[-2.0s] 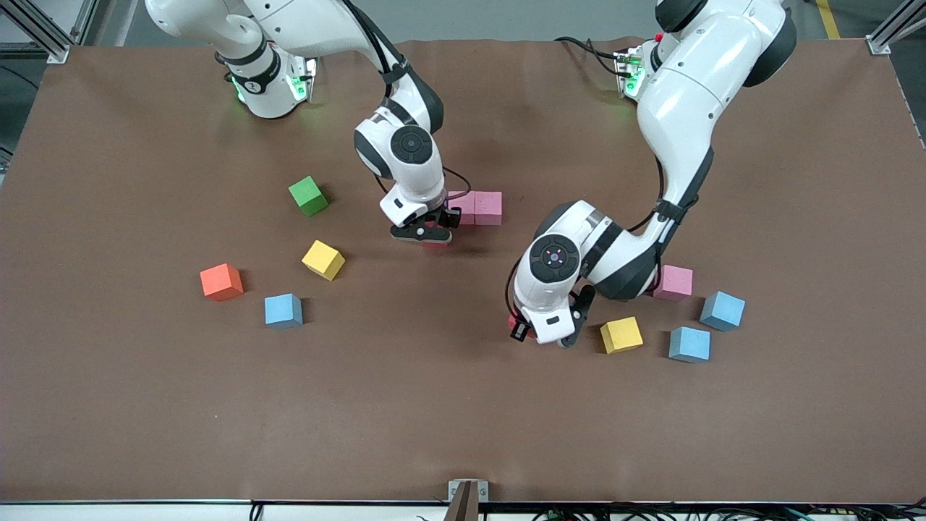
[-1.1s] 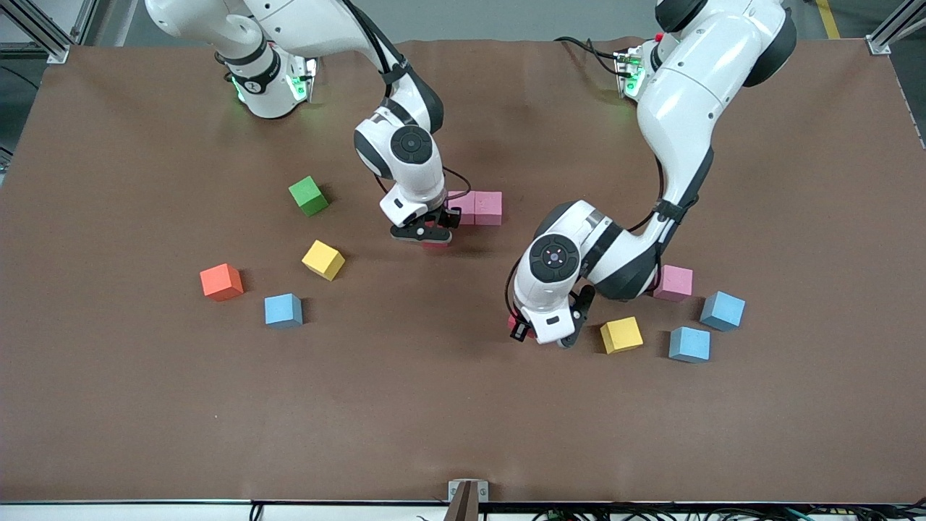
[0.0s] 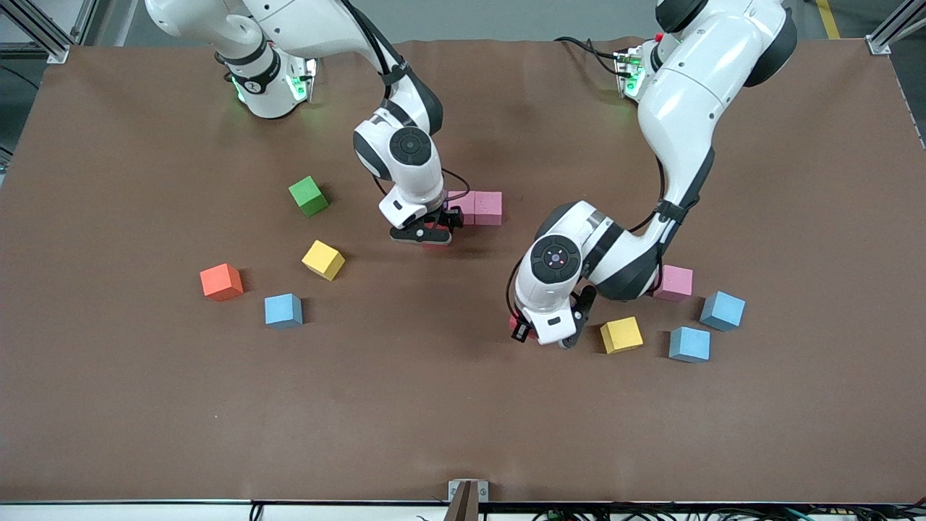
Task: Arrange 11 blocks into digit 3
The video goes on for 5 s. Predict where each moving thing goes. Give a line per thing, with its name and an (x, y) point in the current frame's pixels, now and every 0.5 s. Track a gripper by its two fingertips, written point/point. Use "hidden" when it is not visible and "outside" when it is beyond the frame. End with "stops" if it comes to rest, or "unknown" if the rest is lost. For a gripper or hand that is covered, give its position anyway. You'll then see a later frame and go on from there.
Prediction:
robot's right gripper: (414, 228)/(450, 230) (412, 226)/(448, 228) (411, 227)/(447, 228) (410, 226)/(446, 227) (410, 226)/(447, 227) (414, 227)/(451, 229) (391, 229)/(429, 236) (325, 237)/(362, 253) (276, 251)/(311, 273) (261, 255)/(295, 278) (237, 271)/(275, 285)

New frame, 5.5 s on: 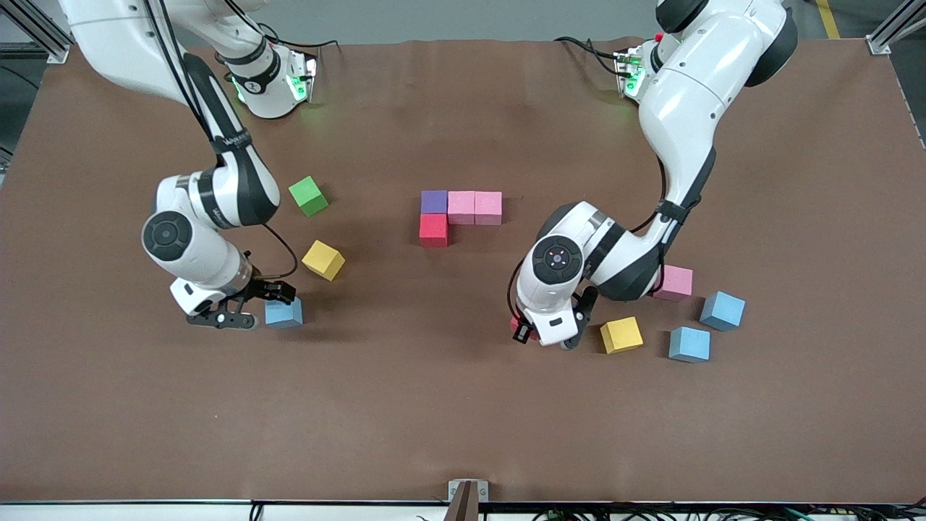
blue block: (284, 311) (284, 311) (284, 311) (284, 311) (284, 311) (285, 314) (320, 312) (377, 292) (416, 266) (428, 260) (431, 259)
robot's right gripper: (247, 299)/(287, 301) (259, 311)/(297, 312) (260, 312)/(298, 311) (259, 311)/(298, 310) (263, 311)/(294, 311) (271, 313)/(293, 312) (305, 311)/(329, 309) (366, 288)/(390, 287) (406, 261)/(429, 261) (417, 256)/(439, 257) (419, 257)/(441, 258)

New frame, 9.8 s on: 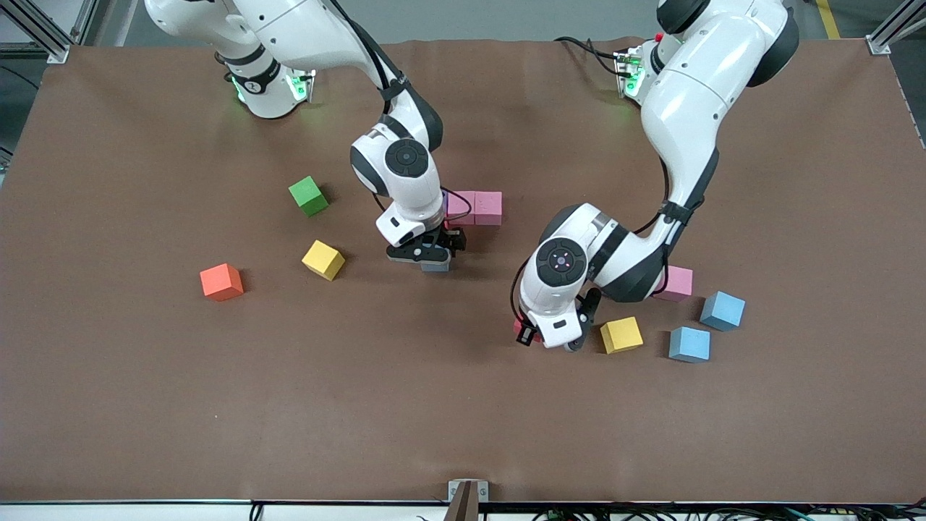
red block: (530, 324) (528, 324) (516, 319) (493, 308) (479, 299) (476, 291) (468, 272) (464, 263) (459, 256) stops
robot's left gripper: (525, 334)/(535, 311) (525, 334)/(535, 311) (512, 328)/(519, 303) (492, 322)/(491, 298) (476, 312)/(475, 289) (475, 304)/(474, 281) (465, 283)/(466, 260) (462, 275)/(463, 253) (457, 270)/(458, 248) stops
robot's right gripper: (416, 251)/(453, 254) (412, 250)/(449, 253) (408, 248)/(445, 251) (408, 248)/(445, 251) (409, 251)/(447, 255) (372, 254)/(412, 262) (309, 260)/(347, 277) (285, 263)/(318, 283) (294, 252)/(322, 274) (306, 250)/(334, 271) (313, 250)/(341, 268)

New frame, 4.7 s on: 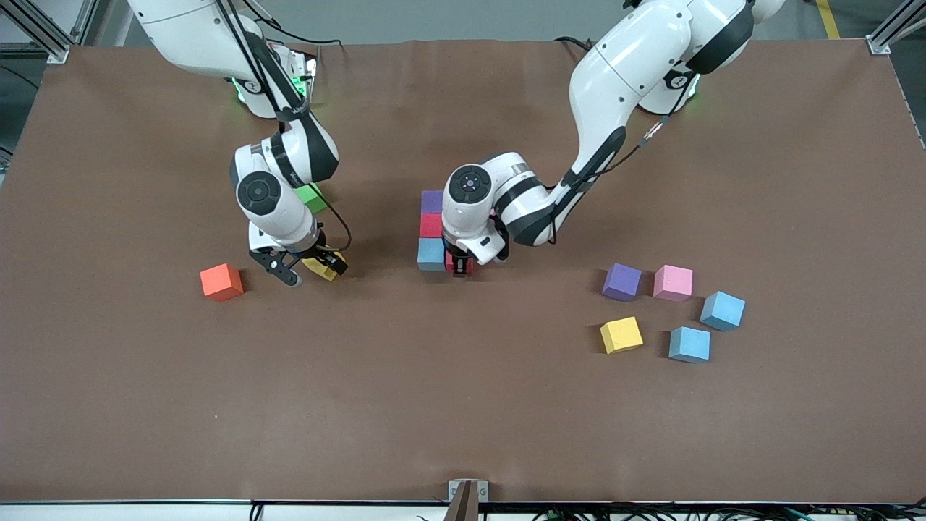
yellow block: (323, 260) (323, 260) (324, 260) (324, 260) (334, 264) (364, 269) (397, 282) (418, 293) (425, 288) (427, 291) (433, 294)
yellow block: (621, 334) (621, 334) (621, 334) (621, 334) (621, 334) (621, 334) (621, 334) (621, 334) (621, 334) (615, 341) (554, 323)
robot's left gripper: (457, 270)/(458, 247) (456, 276)/(456, 241) (455, 269)/(456, 234) (473, 277)/(478, 240) (524, 317)/(539, 281) (570, 335)/(599, 308) (599, 340)/(634, 322) (606, 338)/(643, 327) (607, 335)/(641, 328) (606, 343)/(628, 333) (544, 329)/(555, 307)
robot's right gripper: (310, 249)/(338, 270) (313, 251)/(340, 268) (304, 252)/(333, 271) (307, 254)/(331, 270) (318, 258)/(335, 269) (351, 265)/(372, 272) (384, 281)/(407, 283) (405, 293)/(428, 293) (413, 287)/(436, 286) stops

